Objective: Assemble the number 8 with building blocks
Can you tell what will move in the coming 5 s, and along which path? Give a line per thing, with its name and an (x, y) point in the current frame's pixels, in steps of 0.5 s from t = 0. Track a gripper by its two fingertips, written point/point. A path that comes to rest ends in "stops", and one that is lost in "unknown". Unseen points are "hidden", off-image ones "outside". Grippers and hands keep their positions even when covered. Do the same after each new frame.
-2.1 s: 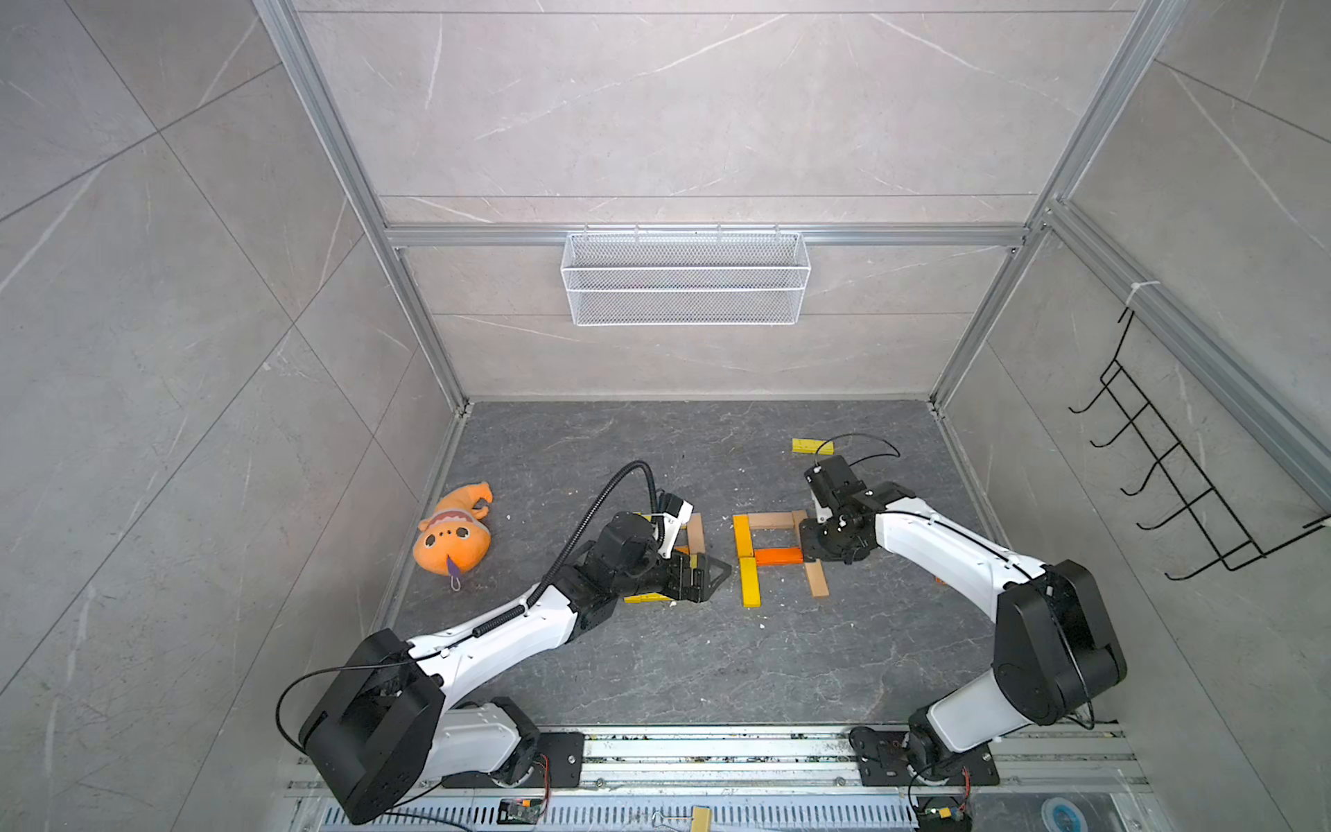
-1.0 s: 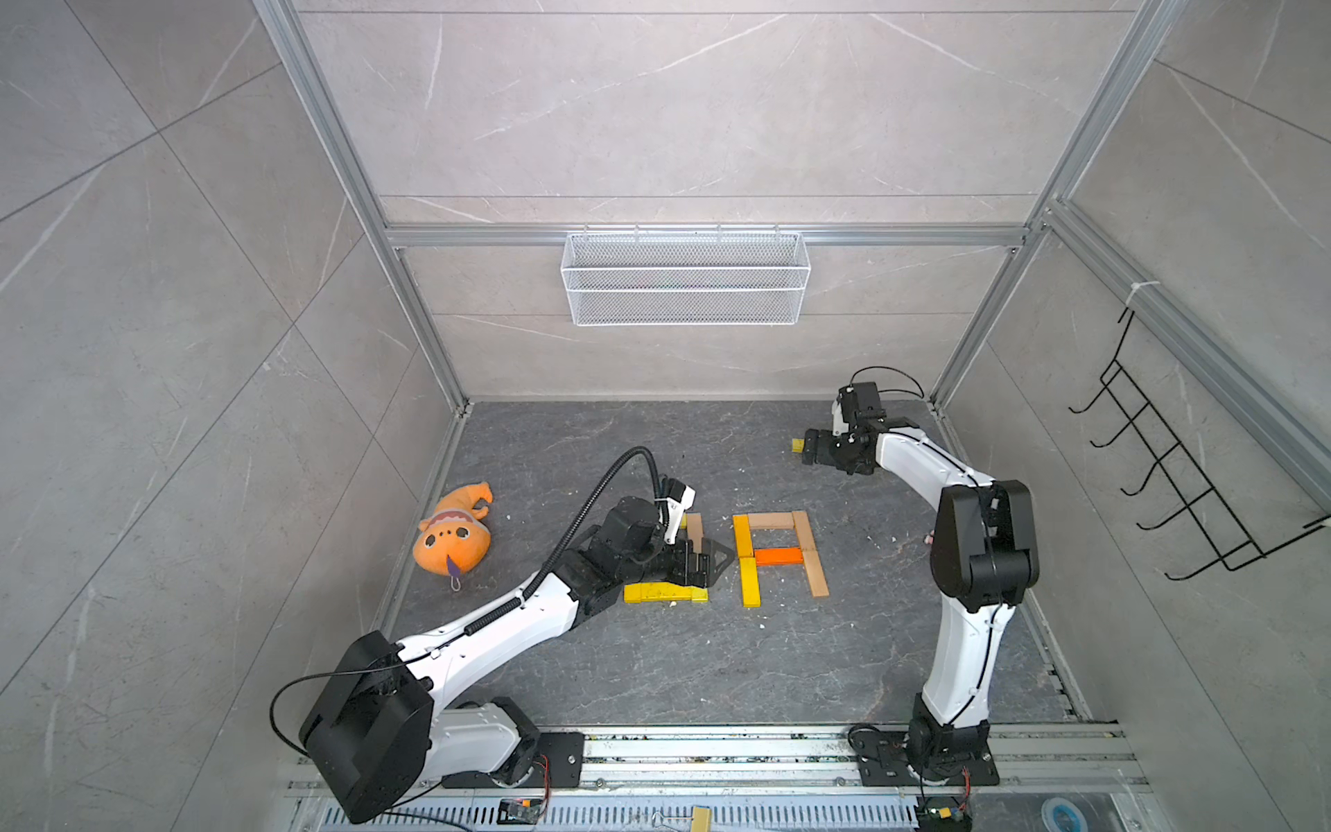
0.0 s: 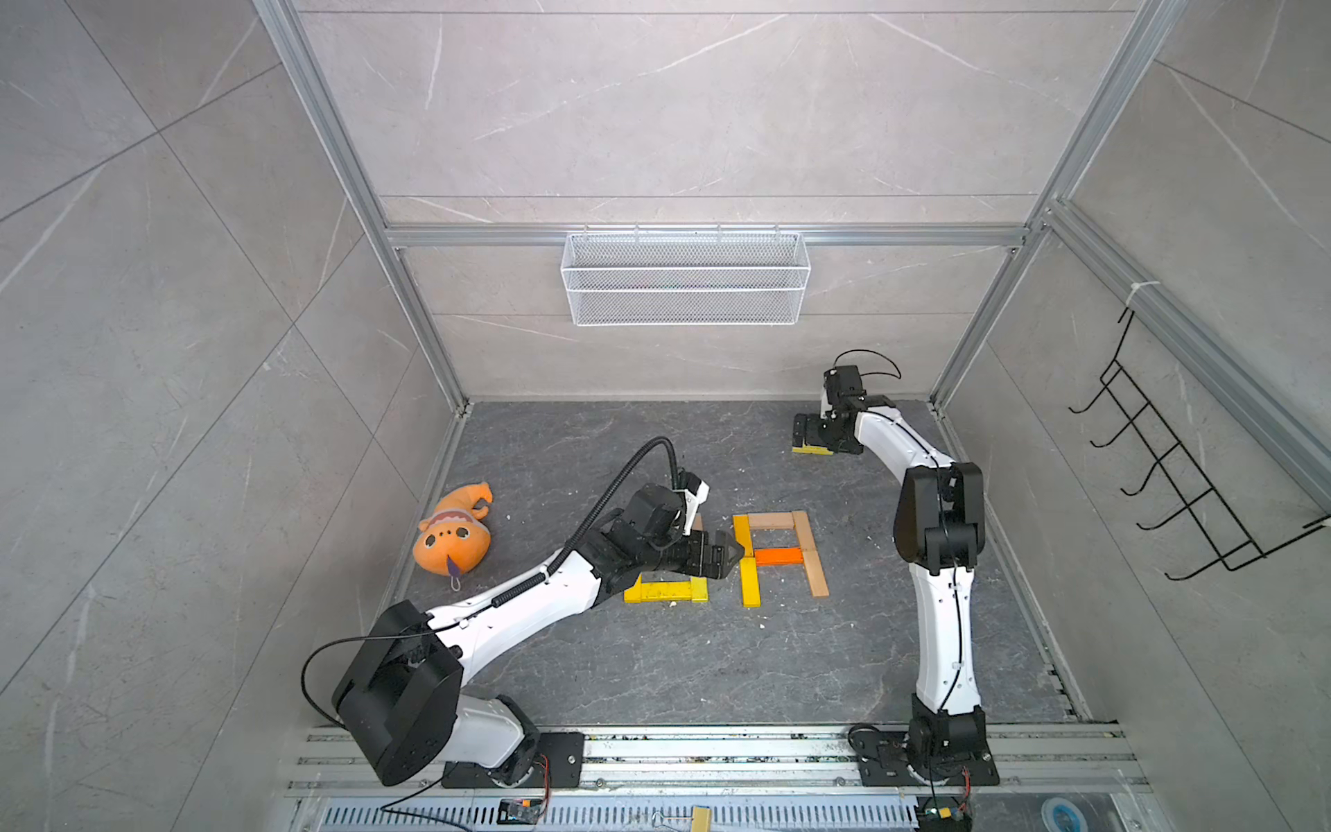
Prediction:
robot's left gripper: (699, 545)/(743, 553) (699, 548)/(743, 555) (700, 550)/(745, 557) (702, 550)/(747, 557) (703, 550)/(748, 558) (706, 551)/(751, 558) (706, 551)/(751, 559) (707, 546)/(751, 555) (708, 547)/(751, 557) (694, 556)/(738, 569) (686, 565)/(727, 583)
robot's right gripper: (796, 438)/(838, 443) (793, 438)/(835, 442) (791, 440)/(833, 444) (788, 439)/(829, 443) (794, 449)/(836, 451) (795, 448)/(834, 450) (794, 446)/(833, 448) (809, 434)/(851, 436) (808, 466)/(854, 466) (795, 553)/(844, 552) (777, 618)/(827, 616)

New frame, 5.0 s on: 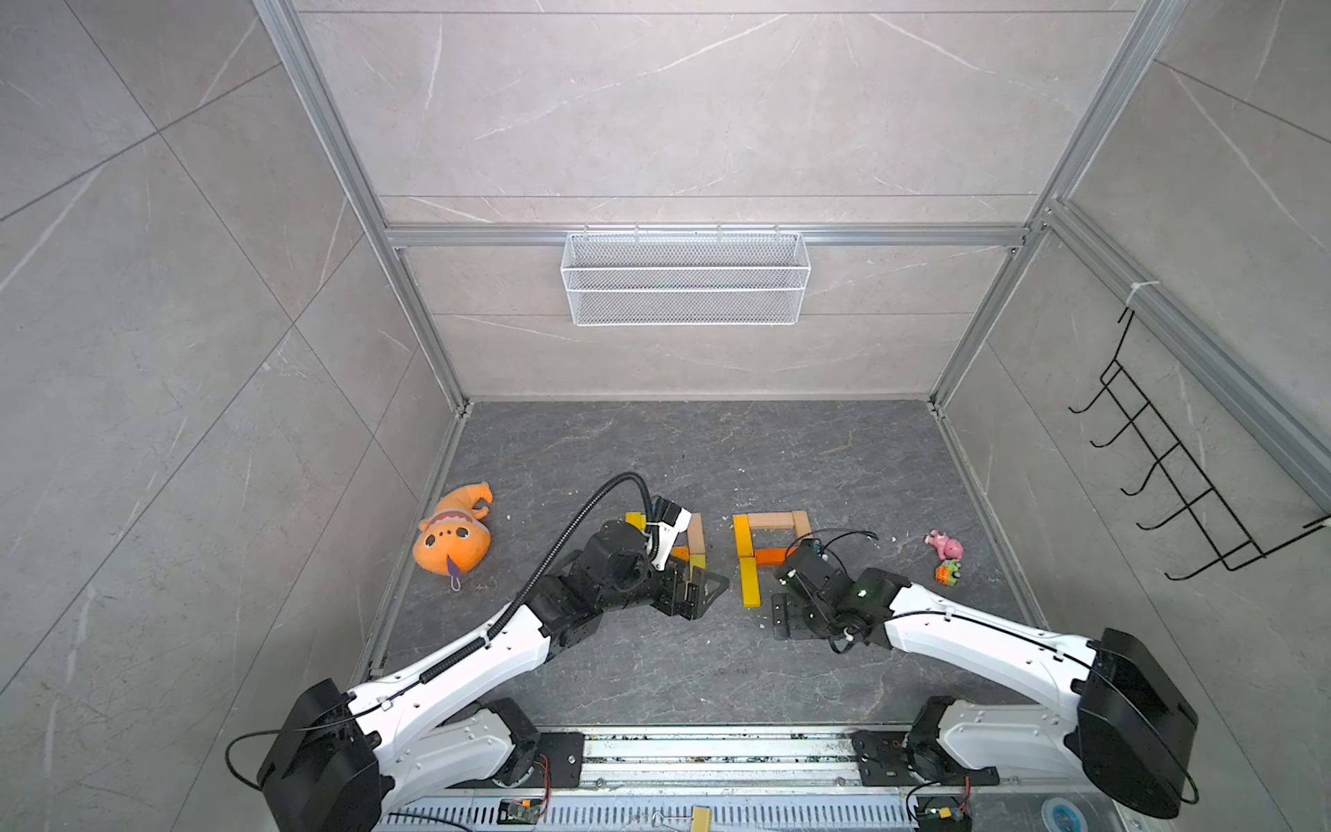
robot's right gripper: (777, 618)/(827, 616) (765, 631)/(815, 631) (762, 632)/(816, 633) (775, 644)/(806, 644) (780, 646)/(803, 646) (773, 636)/(798, 638) (772, 626)/(796, 629) (776, 619)/(798, 622) (779, 618)/(799, 620) (793, 620)/(808, 622) (795, 616)/(808, 617)

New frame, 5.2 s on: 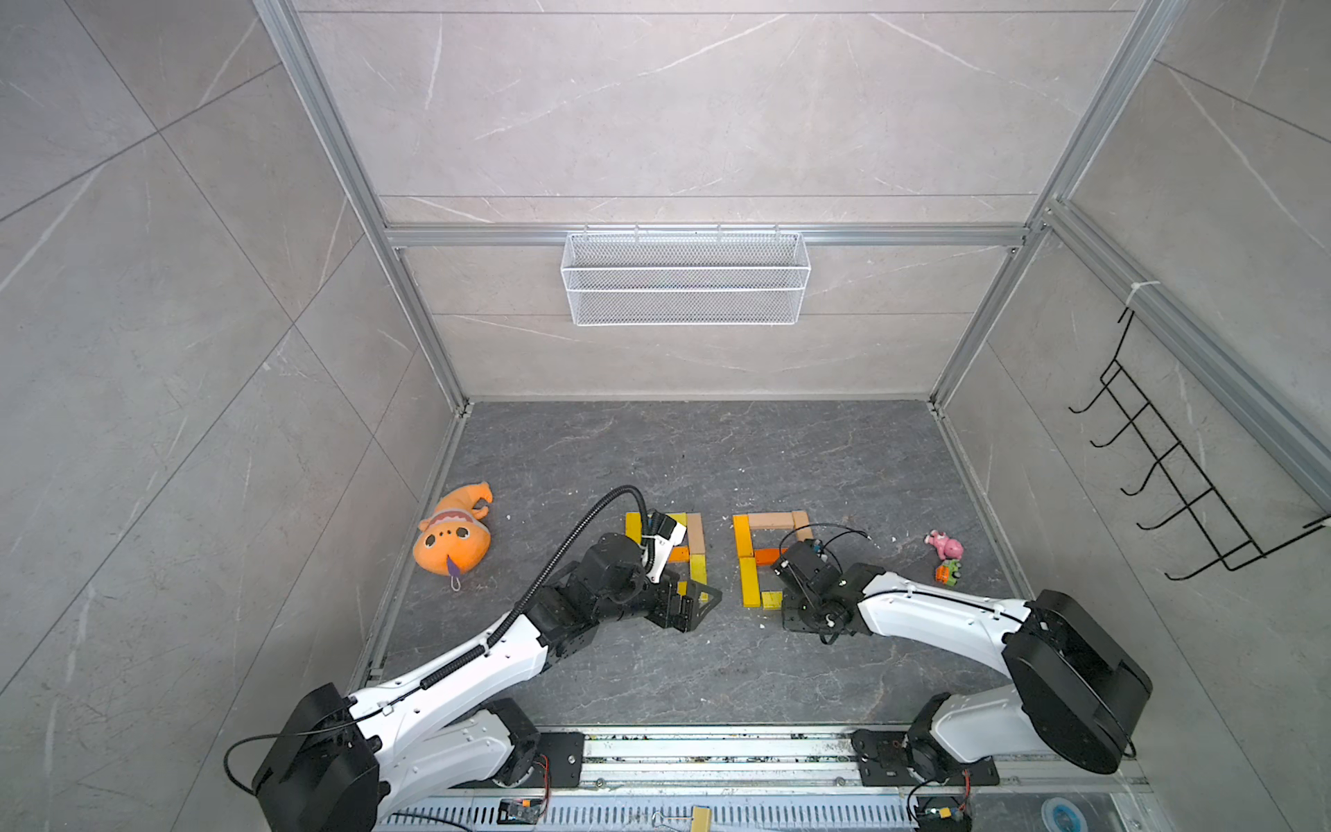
robot's left gripper: (679, 578)/(720, 596) (680, 579)/(720, 597) (680, 578)/(721, 596) (681, 578)/(721, 596) (681, 579)/(721, 596) (698, 590)/(740, 606) (719, 585)/(764, 590) (733, 596)/(780, 596) (742, 596)/(788, 594) stops
robot's right gripper: (793, 615)/(807, 616) (791, 613)/(805, 614) (790, 610)/(803, 611) (792, 608)/(804, 609) (791, 608)/(804, 609) (797, 604)/(810, 605) (813, 604)/(826, 606) (817, 607)/(830, 609) stops

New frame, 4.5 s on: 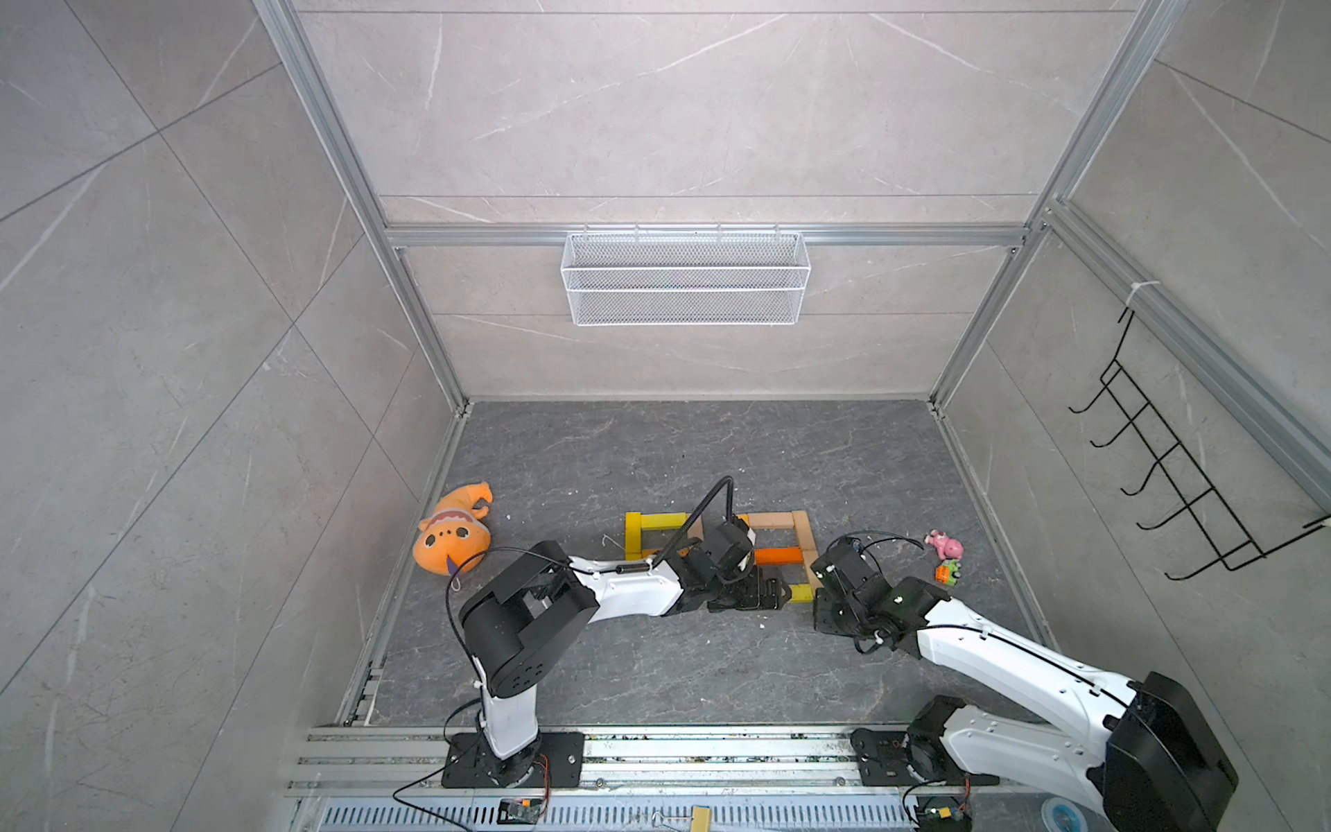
robot's left gripper: (746, 599)/(791, 596) (747, 599)/(792, 597) (733, 561)/(781, 567) (605, 513)/(659, 514) (508, 529)/(564, 520) (504, 531)/(556, 527) stops
robot's right gripper: (822, 611)/(835, 612) (824, 612)/(836, 614) (803, 591)/(841, 594) (797, 542)/(850, 543) (829, 514)/(885, 522) (866, 500)/(919, 513) (866, 505)/(917, 515) (849, 509)/(898, 514) (848, 508)/(897, 513) (856, 513)/(906, 519) (841, 503)/(890, 504)

